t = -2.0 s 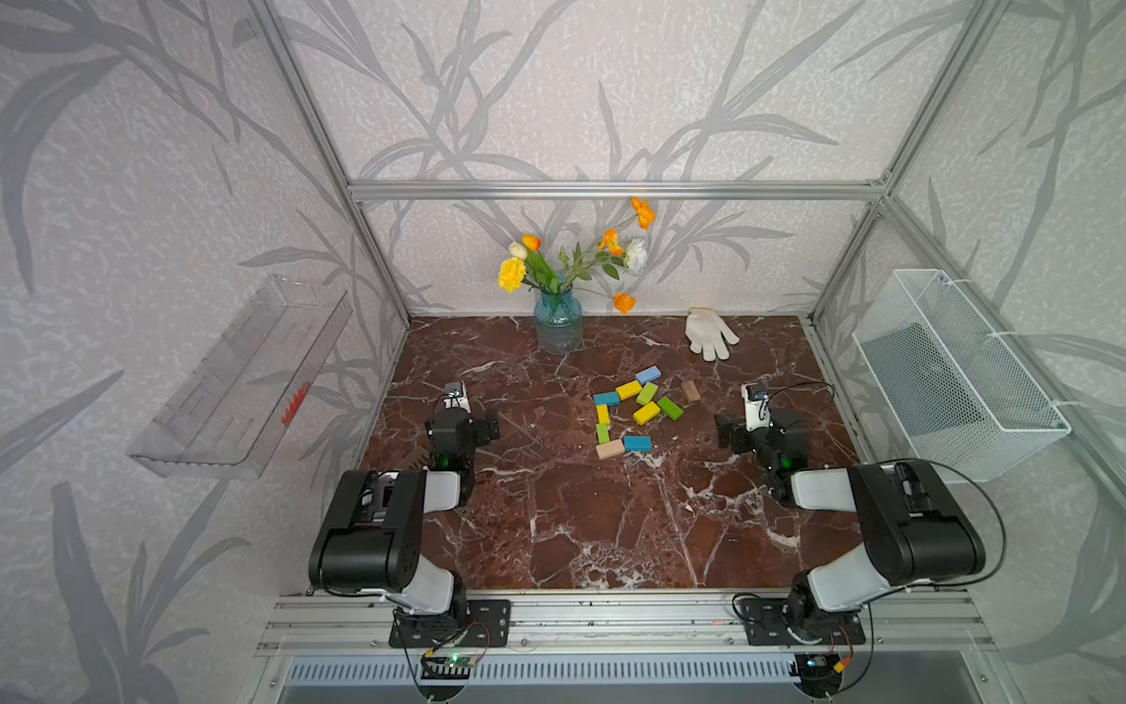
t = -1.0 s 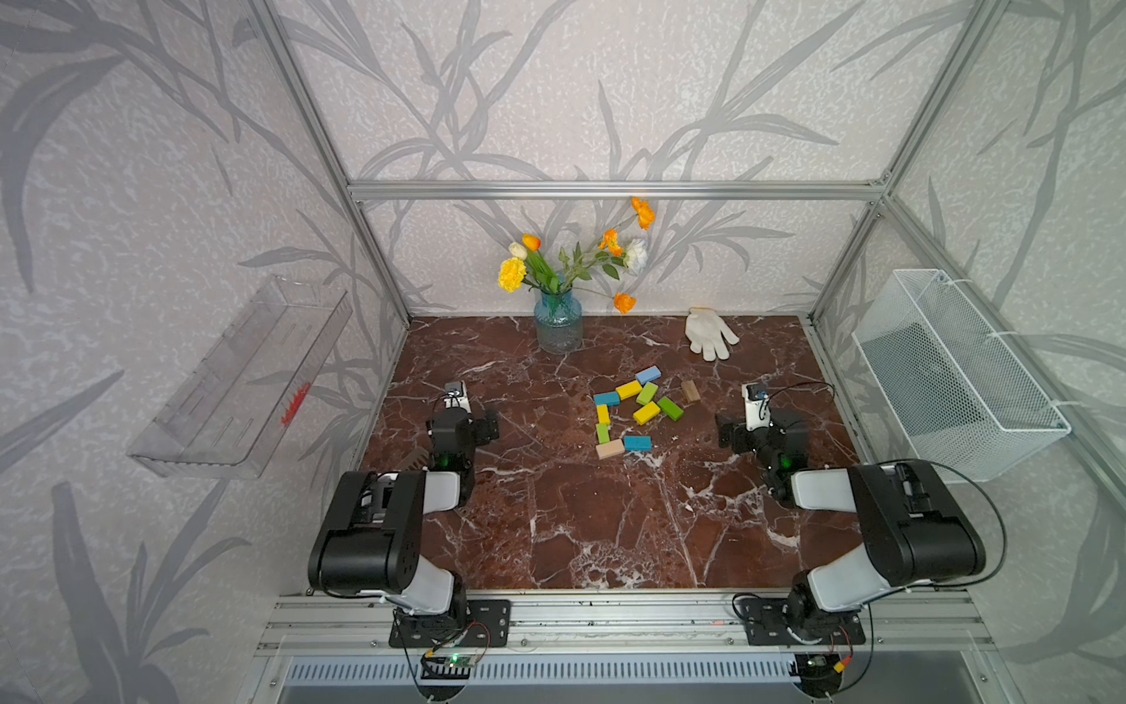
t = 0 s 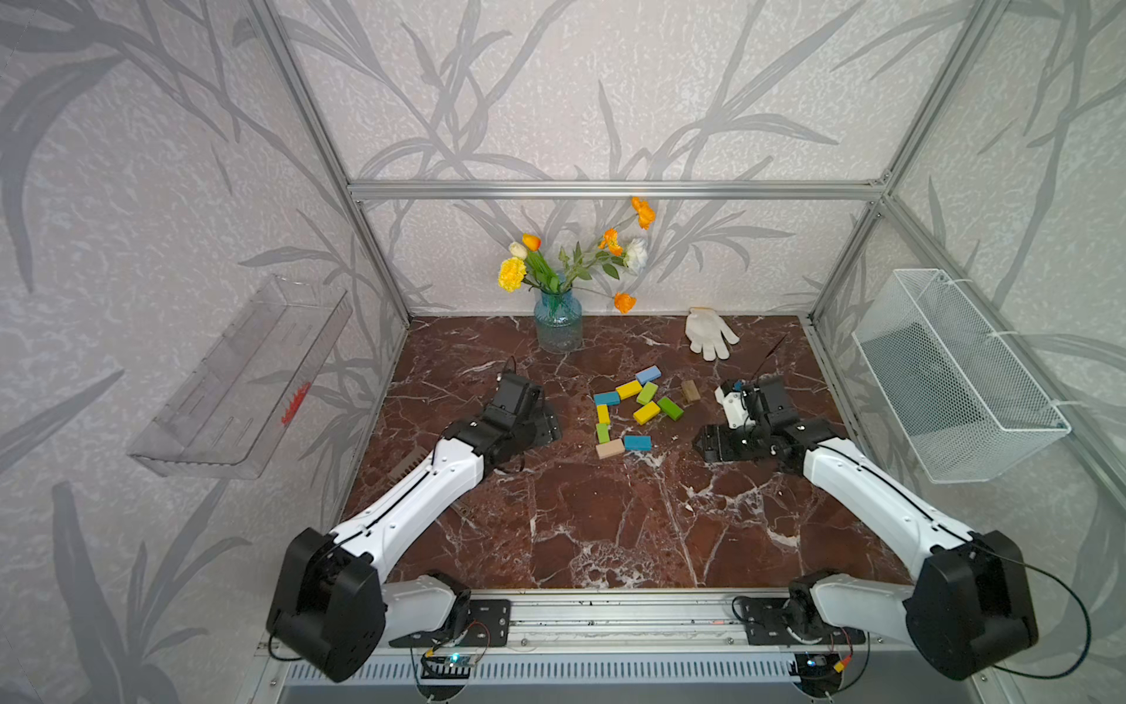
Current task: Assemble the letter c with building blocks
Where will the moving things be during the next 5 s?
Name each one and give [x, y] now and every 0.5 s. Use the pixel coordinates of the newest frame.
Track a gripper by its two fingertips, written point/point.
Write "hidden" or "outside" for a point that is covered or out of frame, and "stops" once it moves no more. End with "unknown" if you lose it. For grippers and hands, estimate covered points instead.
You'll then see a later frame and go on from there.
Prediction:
robot's left gripper: [521, 434]/[556, 422] [570, 440]/[604, 432] [590, 444]/[623, 437] [595, 456]/[626, 448] [594, 458]/[625, 450] [593, 455]/[624, 447] [597, 453]/[626, 445] [597, 454]/[624, 446] [584, 466]/[610, 459] [536, 473]/[559, 457] [501, 470]/[515, 447]
robot's right gripper: [694, 445]/[727, 444] [697, 452]/[728, 456] [708, 447]/[740, 457] [707, 450]/[743, 461] [709, 449]/[744, 460] [709, 449]/[744, 460] [709, 449]/[744, 460] [709, 449]/[744, 460] [708, 451]/[742, 461] [652, 464]/[682, 467] [609, 456]/[639, 457]

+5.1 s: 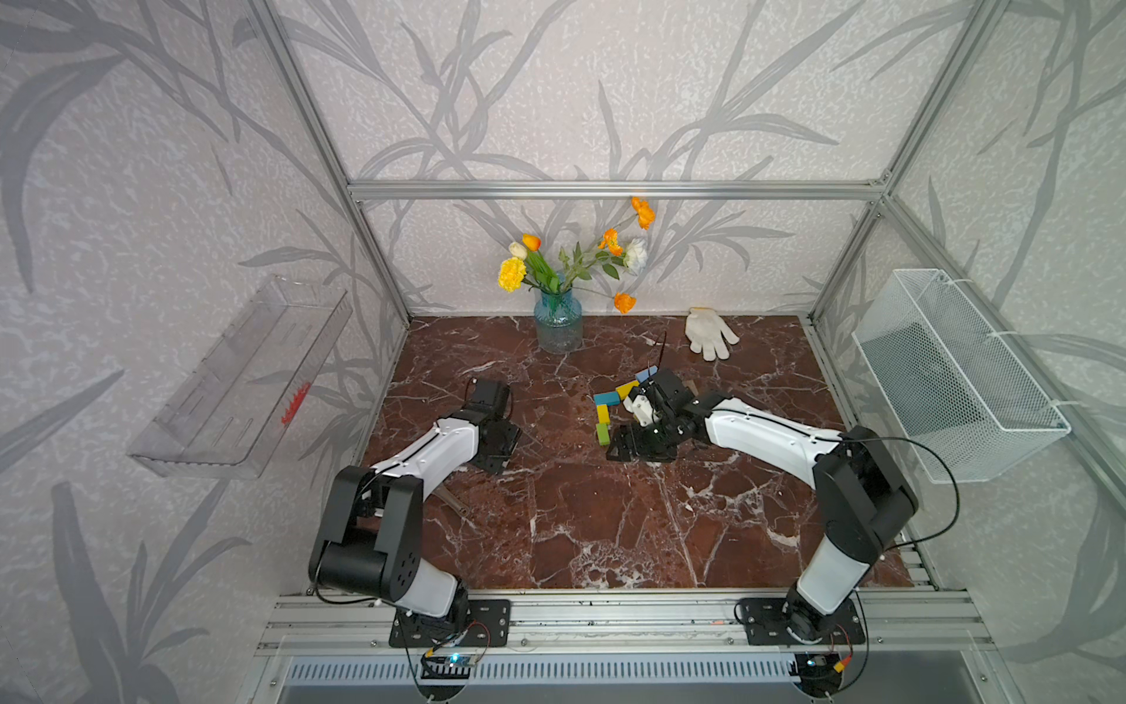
teal blue block: hidden hidden hidden hidden [642, 445] [642, 445] hidden hidden [639, 445] [636, 448] [609, 451]
robot's left gripper: [498, 465]/[510, 441] [490, 446]/[496, 422] [491, 443]/[495, 416] [491, 443]/[497, 413] [479, 435]/[495, 406] [479, 443]/[508, 425] [489, 461]/[519, 448] [495, 466]/[525, 454] [500, 468]/[529, 454] [510, 466]/[538, 449] [489, 474]/[517, 456]
robot's right gripper: [608, 457]/[638, 458] [607, 458]/[637, 460] [605, 458]/[636, 459] [608, 459]/[638, 458] [616, 440]/[640, 434] [630, 452]/[652, 437] [637, 456]/[652, 437] [637, 456]/[647, 441] [638, 454]/[646, 443] [639, 461]/[648, 453] [608, 456]/[619, 452]

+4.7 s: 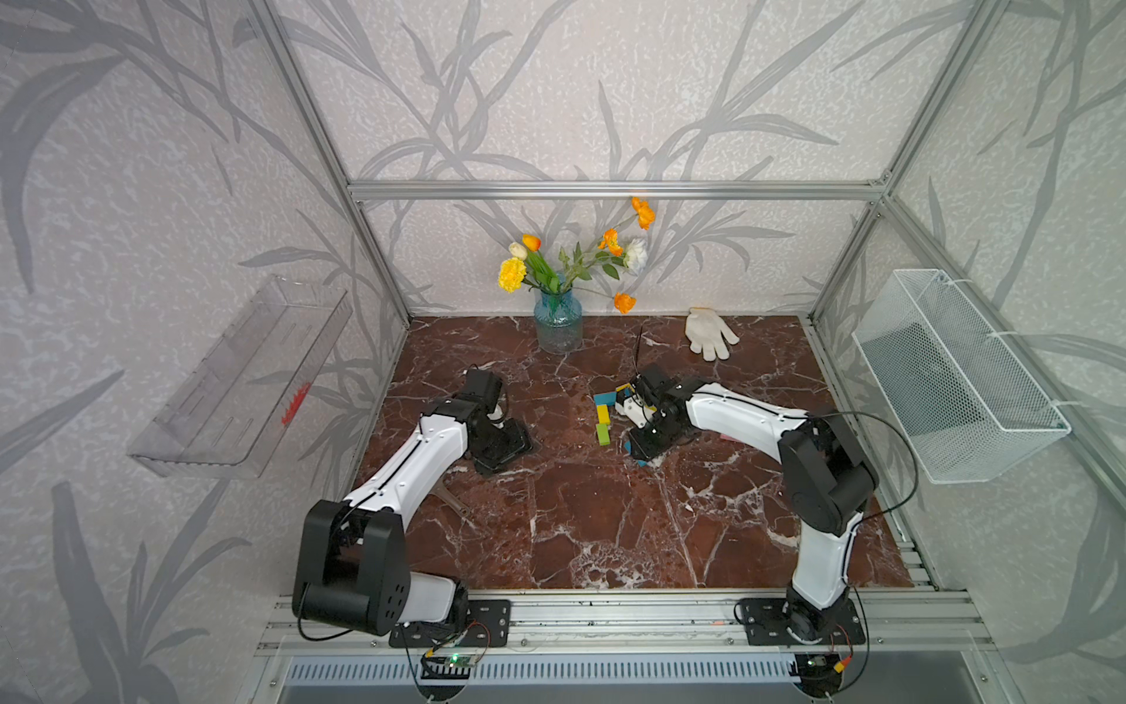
teal blue block: [635, 449] [596, 452] [544, 468] [512, 465] [503, 465] stops
robot's left gripper: [507, 467]/[534, 450] [477, 480]/[507, 460] [456, 484]/[485, 460] [450, 483]/[478, 458] [449, 483]/[477, 458] [451, 481]/[477, 459] [468, 476]/[489, 462] [477, 466]/[500, 457] [482, 461]/[504, 454] stops
robot's right gripper: [633, 457]/[643, 451] [585, 450]/[598, 447] [533, 465]/[546, 465] [503, 460]/[516, 461] [493, 460]/[506, 462] [490, 460]/[509, 464] [542, 448]/[557, 449] [566, 459]/[581, 459] stops

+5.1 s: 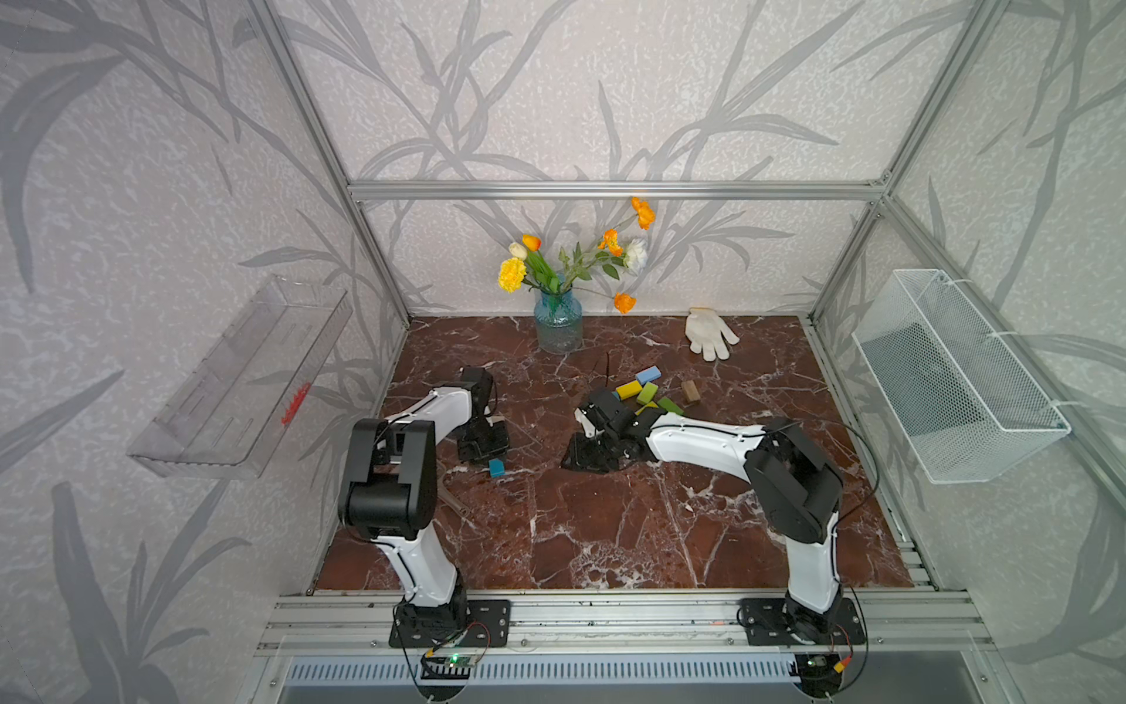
robot's left gripper: [490, 465]/[505, 460] [488, 462]/[502, 458] [488, 462]/[502, 460] [487, 459]/[501, 457] [488, 457]/[502, 455] [488, 455]/[503, 454] [488, 453]/[501, 451] [487, 453]/[501, 452] [486, 452]/[502, 451] [482, 447]/[504, 444] [490, 433]/[510, 428]
robot's right gripper: [562, 464]/[576, 466] [558, 465]/[570, 468] [554, 463]/[566, 466] [554, 463]/[566, 467] [554, 464]/[566, 467] [555, 464]/[567, 467] [556, 464]/[568, 468] [555, 464]/[568, 468] [555, 464]/[568, 468] [564, 458]/[589, 461] [609, 423]/[630, 421]

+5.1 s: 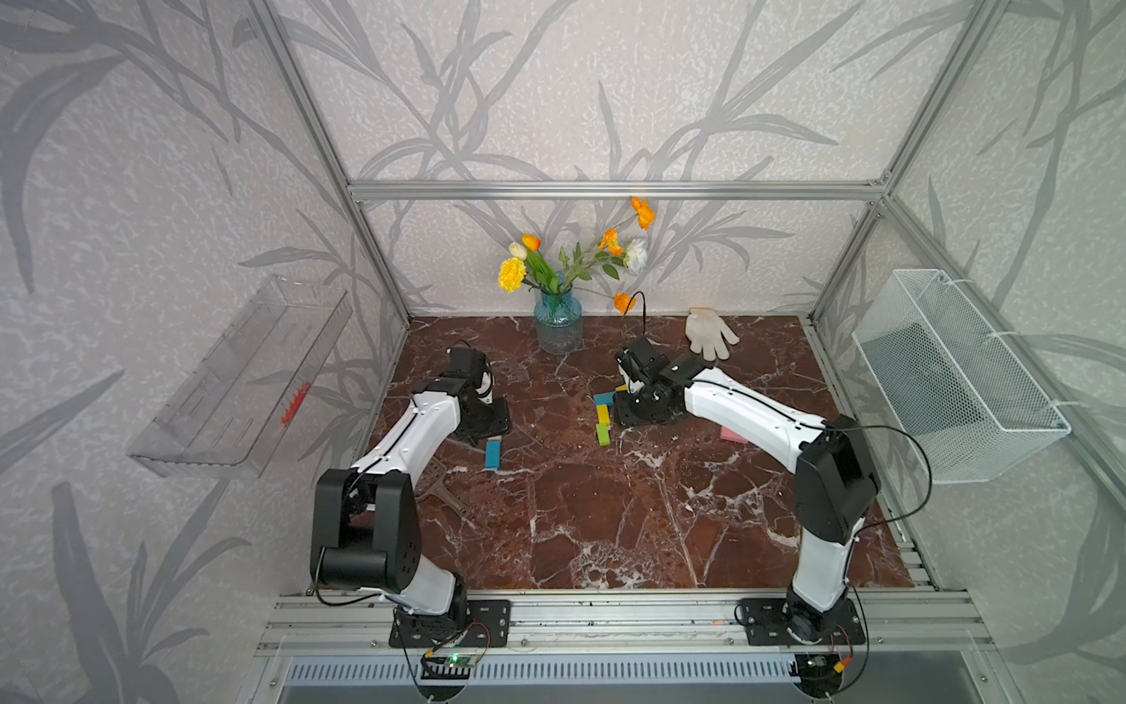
robot's right gripper: [616, 419]/[637, 416] [614, 403]/[646, 397] [607, 403]/[637, 397] [603, 412]/[627, 408] [599, 414]/[622, 411] [593, 408]/[617, 404] [594, 411]/[615, 407] [595, 415]/[613, 411] stops

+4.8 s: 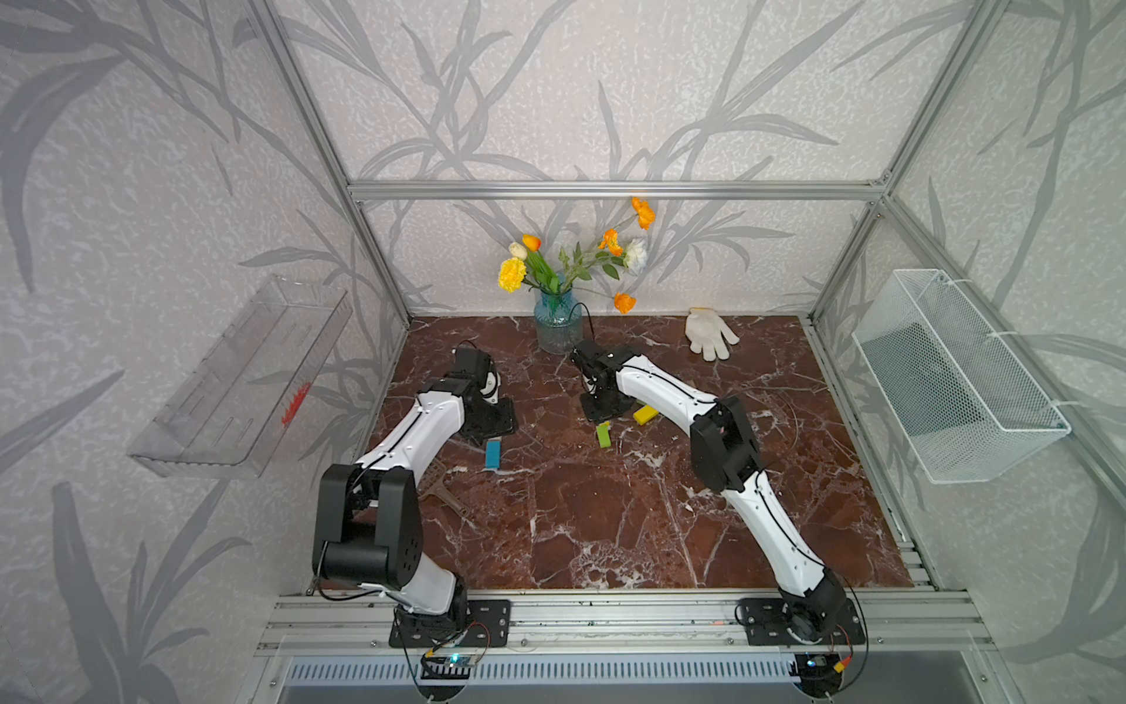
yellow block: [603, 415] [603, 415] [591, 413] [571, 409] [543, 405] [521, 403] [524, 411] stops
robot's left gripper: [499, 431]/[518, 426] [499, 430]/[519, 426] [499, 430]/[518, 426] [484, 435]/[503, 431] [475, 436]/[493, 432] [465, 437]/[481, 430] [467, 437]/[483, 430] [468, 437]/[485, 430] [487, 430]/[509, 424] [516, 408]/[539, 409] [510, 414]/[536, 419]
robot's right gripper: [597, 420]/[606, 417] [597, 420]/[606, 417] [596, 423]/[603, 418] [564, 420]/[570, 413] [531, 419]/[536, 411] [520, 411]/[524, 402] [522, 414]/[527, 404] [524, 422]/[531, 404] [548, 420]/[561, 405] [596, 405]/[622, 397] [610, 417]/[639, 412]

